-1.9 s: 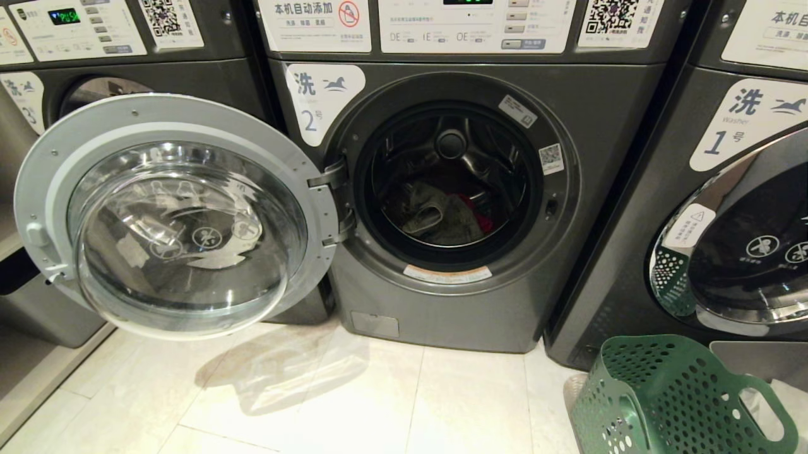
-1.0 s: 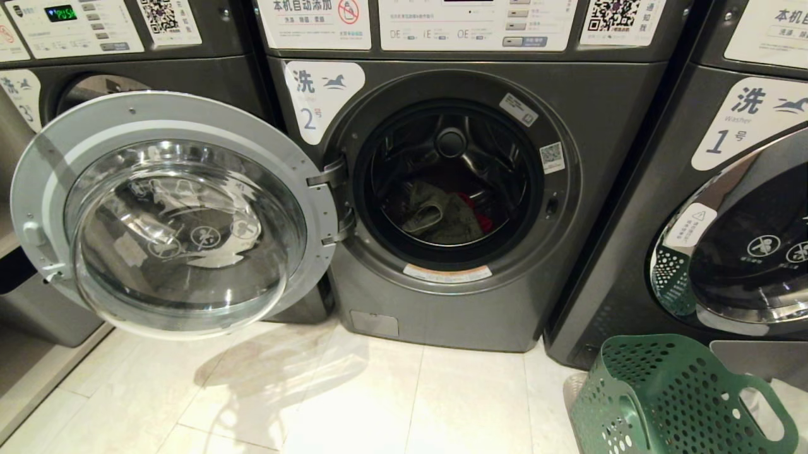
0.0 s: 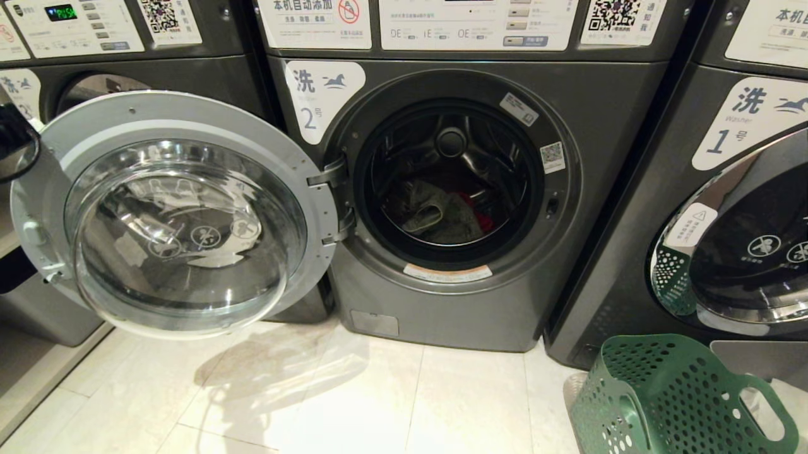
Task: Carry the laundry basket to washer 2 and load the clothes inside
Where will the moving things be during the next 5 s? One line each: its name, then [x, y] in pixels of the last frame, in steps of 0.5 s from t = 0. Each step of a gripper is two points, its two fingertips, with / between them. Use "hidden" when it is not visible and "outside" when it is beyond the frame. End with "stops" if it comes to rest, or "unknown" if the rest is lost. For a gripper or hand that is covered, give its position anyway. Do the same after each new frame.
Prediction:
round glass washer door: [175, 213] [174, 217] [173, 223] [175, 237] [186, 264] [270, 274] [388, 262] [436, 231] [449, 211] [451, 207] [454, 198]
left gripper: [53, 139]/[50, 146] [55, 149]/[53, 157] [58, 157]/[55, 165] [69, 163]/[67, 171] [94, 165]/[92, 173] [154, 155]/[154, 166] [271, 151]/[270, 163] [376, 140]/[374, 150] [346, 116]/[346, 126] [286, 50]/[286, 62] [238, 39]/[238, 53]
right gripper: outside outside outside outside outside outside outside outside [651, 347]/[653, 337] [555, 310]/[557, 302] [539, 275]/[541, 269]

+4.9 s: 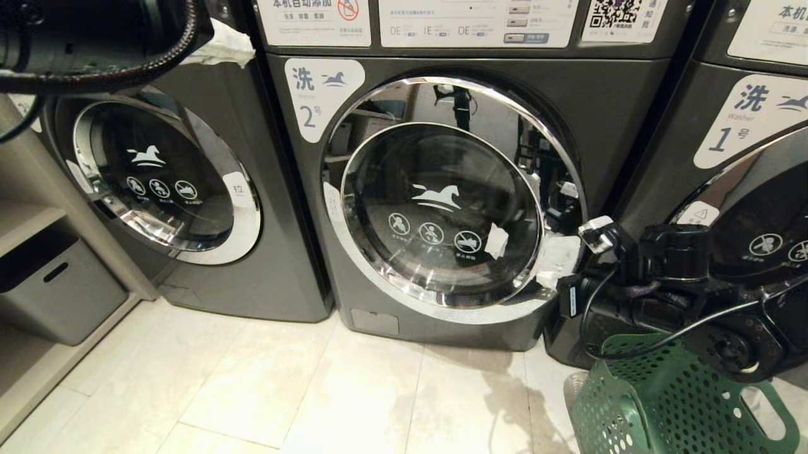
round glass washer door: [454, 199] [454, 193] [453, 187] stops
left gripper: [250, 42]/[250, 55] [156, 25]/[157, 40] [100, 15]/[101, 30] outside outside outside outside outside outside outside outside
right gripper: [538, 280]/[540, 274] [546, 242]/[548, 235] [549, 216]/[551, 209] [539, 214]/[541, 209] [532, 217]/[533, 211] [536, 220]/[538, 213] [540, 211]/[543, 204] [543, 204]/[547, 197] stops

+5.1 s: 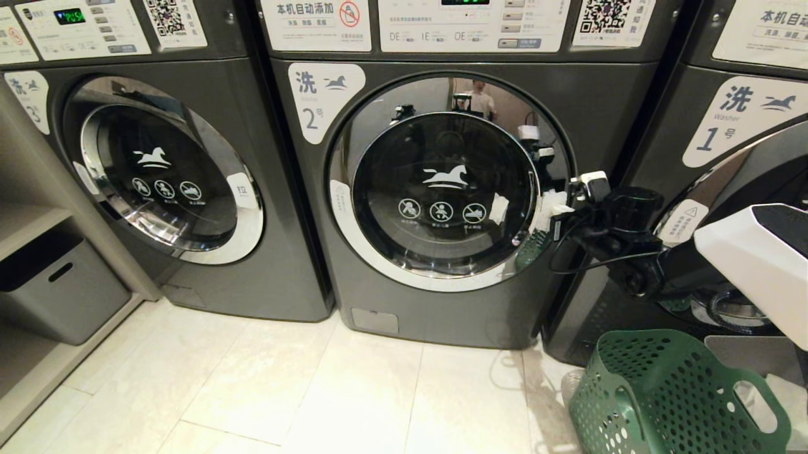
right gripper: [540, 202]/[544, 194] [540, 202]/[544, 194] [582, 239]/[586, 231] [632, 267]/[637, 258] [645, 208]/[651, 197] [593, 91]/[598, 81] [551, 46]/[556, 36] [547, 11]/[552, 3] [554, 17]/[559, 8] [562, 13]/[567, 6] [571, 8]/[576, 3]

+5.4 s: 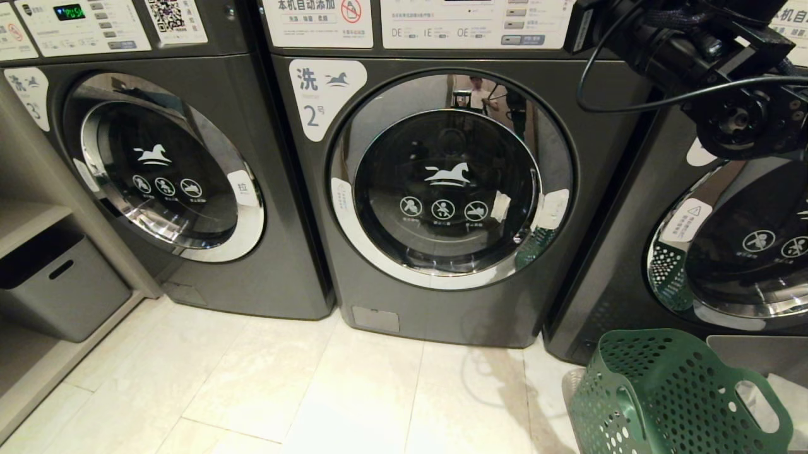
round glass washer door: [452, 179] [452, 181] [451, 183] [450, 193] [448, 218] [446, 242] [446, 242] [446, 241] [448, 227] [450, 213] [451, 205]
right gripper: [577, 4]/[582, 0] [583, 3]/[588, 0] [589, 2]/[594, 0] [589, 6]/[594, 3] [574, 20]/[579, 13] [560, 39]/[565, 27] [537, 96]/[542, 87] [508, 116]/[512, 108] [512, 115]/[516, 107] [516, 114]/[521, 106] [527, 90]/[532, 82]

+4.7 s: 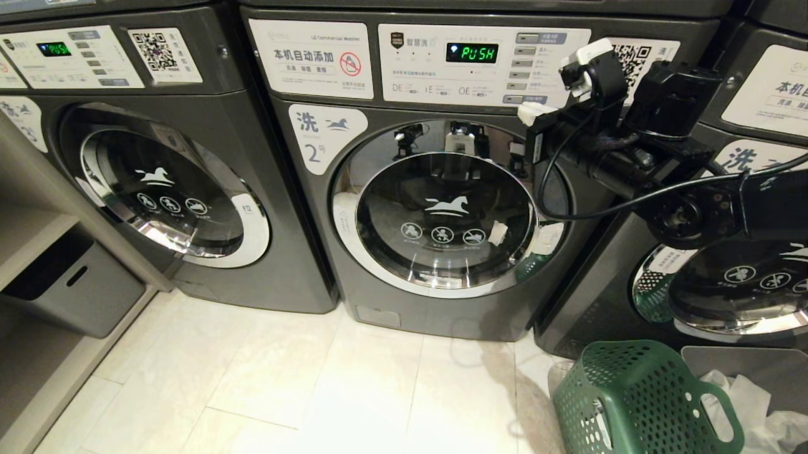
right gripper: [518, 113]/[523, 106] [529, 80]/[534, 71] [525, 62]/[530, 54] [508, 72]/[513, 63] [502, 71]/[507, 64] [507, 72]/[512, 64] [521, 77]/[526, 70] [523, 75]/[528, 66] [517, 82]/[522, 74] stops

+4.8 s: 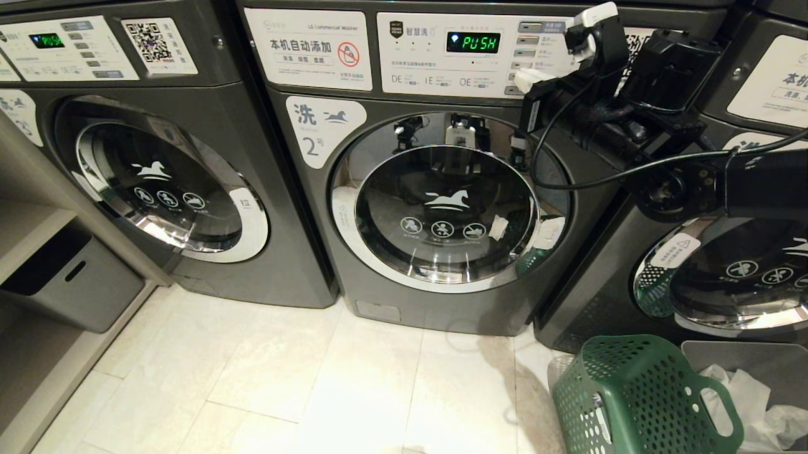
right gripper: [514, 78]/[518, 71] [520, 79]/[525, 72] [521, 81]/[526, 73] [519, 82]/[523, 74] [514, 82]/[517, 74] [511, 81]/[515, 74] [511, 80]/[516, 72] [519, 71]/[524, 63] [528, 85]/[533, 77] [527, 100]/[532, 92] [523, 103]/[528, 96]

